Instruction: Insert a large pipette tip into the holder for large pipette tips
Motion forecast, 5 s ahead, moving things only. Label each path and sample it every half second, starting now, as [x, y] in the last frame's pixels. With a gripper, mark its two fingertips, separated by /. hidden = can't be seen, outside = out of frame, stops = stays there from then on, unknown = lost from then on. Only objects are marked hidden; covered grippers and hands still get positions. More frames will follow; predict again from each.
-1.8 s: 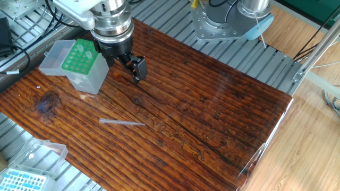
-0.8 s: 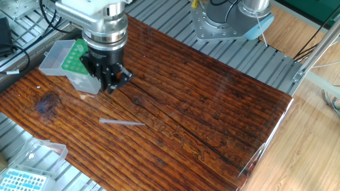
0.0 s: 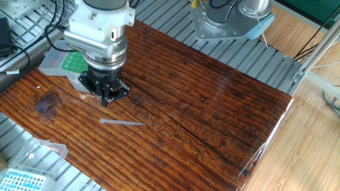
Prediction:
gripper: [107, 104]/[106, 104] [110, 109]/[110, 109] [108, 116]/[108, 116] [104, 120]/[104, 120] [105, 122]/[105, 122] [115, 111]/[114, 111] [122, 106]/[121, 106] [129, 104]/[128, 104] [110, 121]/[110, 121] [100, 130]/[100, 130] [99, 129]/[98, 129]

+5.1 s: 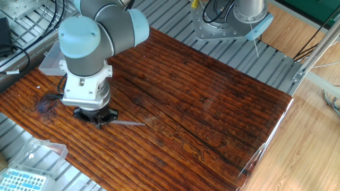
large clear pipette tip: [121, 123] [124, 117] [125, 111] [127, 109] [128, 106] [130, 103] stops
gripper: [99, 127]/[99, 127] [108, 118]/[107, 118] [106, 114]/[106, 114] [106, 109]/[106, 109] [109, 103]/[109, 103] [113, 96]/[112, 96] [120, 91]/[110, 92] [121, 89]/[109, 92] [117, 93]/[106, 97] stops

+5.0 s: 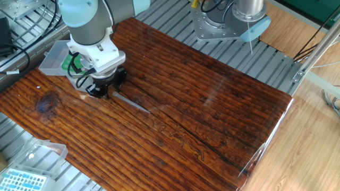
gripper: [117, 92]/[108, 98] [119, 91]/[110, 97] [120, 91]/[111, 97] [120, 91]/[112, 97] [121, 91]/[113, 96] [121, 91]/[114, 95] [124, 91]/[118, 94] stops

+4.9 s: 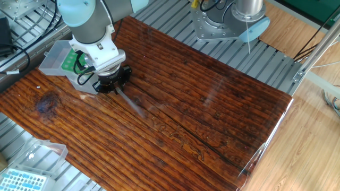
large clear pipette tip: [130, 102] [128, 103] [130, 108] [124, 109] [120, 109] [121, 107] [122, 109] [125, 111] stops
gripper: [123, 89]/[117, 93] [123, 90]/[119, 93] [130, 94]/[126, 95] [131, 93]/[127, 92] [131, 94]/[127, 92] [135, 92]/[131, 89] [136, 94]/[130, 91] [136, 97]/[128, 93] [134, 99]/[126, 96] [134, 103]/[126, 100] [122, 120]/[113, 117]

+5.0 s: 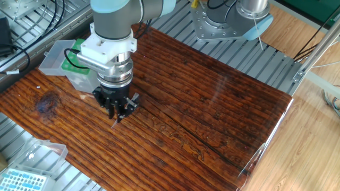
gripper: [123, 120]/[114, 116] [120, 116]/[111, 112] [127, 107]/[119, 103] [130, 106]/[120, 101] [129, 103]/[120, 99] [133, 97]/[124, 93] [133, 98]/[124, 94] [133, 98]/[125, 94] [138, 93]/[130, 89] [140, 94]/[133, 90] [140, 96]/[132, 92]

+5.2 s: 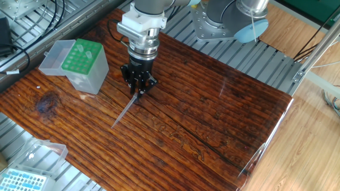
large clear pipette tip: [125, 110] [125, 110] [125, 110] [125, 110] [125, 109] [125, 109] [125, 109] [124, 109] [123, 109] [122, 106] [116, 99]
gripper: [140, 97]/[132, 93] [140, 98]/[133, 94] [141, 97]/[134, 93] [142, 97]/[135, 93] [141, 96]/[135, 92] [140, 97]/[133, 93] [139, 98]/[133, 94] [138, 97]/[133, 94] [136, 96]/[134, 95] [135, 93]/[135, 93] [131, 87]/[130, 87]

